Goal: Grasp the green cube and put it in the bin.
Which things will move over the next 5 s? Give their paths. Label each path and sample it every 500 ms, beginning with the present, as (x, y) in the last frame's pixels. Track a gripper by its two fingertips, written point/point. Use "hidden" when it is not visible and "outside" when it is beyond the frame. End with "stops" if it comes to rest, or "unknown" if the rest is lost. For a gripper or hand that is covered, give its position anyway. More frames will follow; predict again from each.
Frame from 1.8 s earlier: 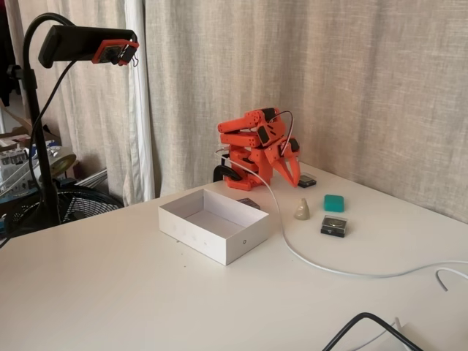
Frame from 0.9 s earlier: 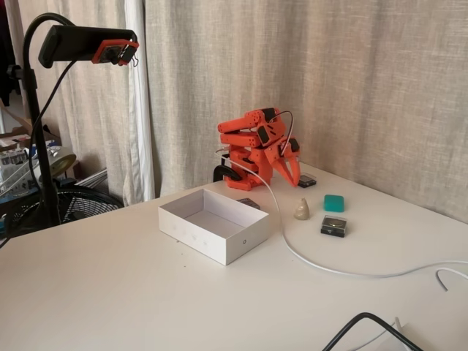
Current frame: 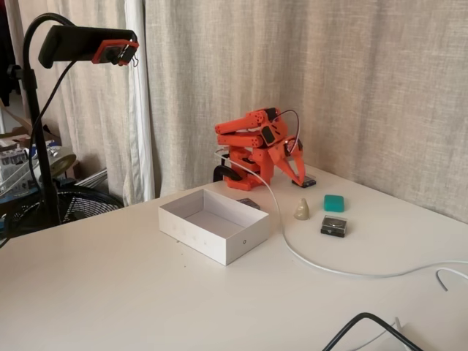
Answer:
teal green block: (333, 203) (333, 203) (333, 203) (333, 203) (333, 203) (333, 203) (333, 203) (331, 203) (329, 203) (339, 201) (349, 199)
gripper: (301, 184)/(301, 184) (331, 151)/(339, 148) (336, 160)/(360, 157) (314, 189)/(340, 191) (320, 202)/(346, 202) (315, 201)/(342, 203) (318, 206)/(344, 208) (314, 207)/(339, 209) (316, 208)/(332, 209) (316, 208)/(330, 209) (325, 210)/(340, 210)

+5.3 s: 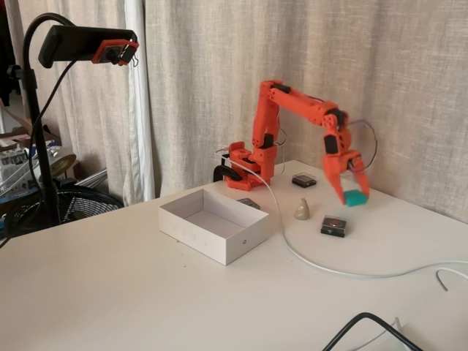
teal green block: (355, 197) (309, 182) (236, 197) (227, 219) (223, 238) stops
gripper: (344, 206)/(360, 203) (311, 184)/(328, 179) (226, 206)/(235, 206) (225, 208)/(237, 209) (276, 195)/(299, 186) (342, 139)/(358, 118) (307, 169)/(323, 157) (298, 186)/(309, 181) (298, 186)/(298, 186) stops

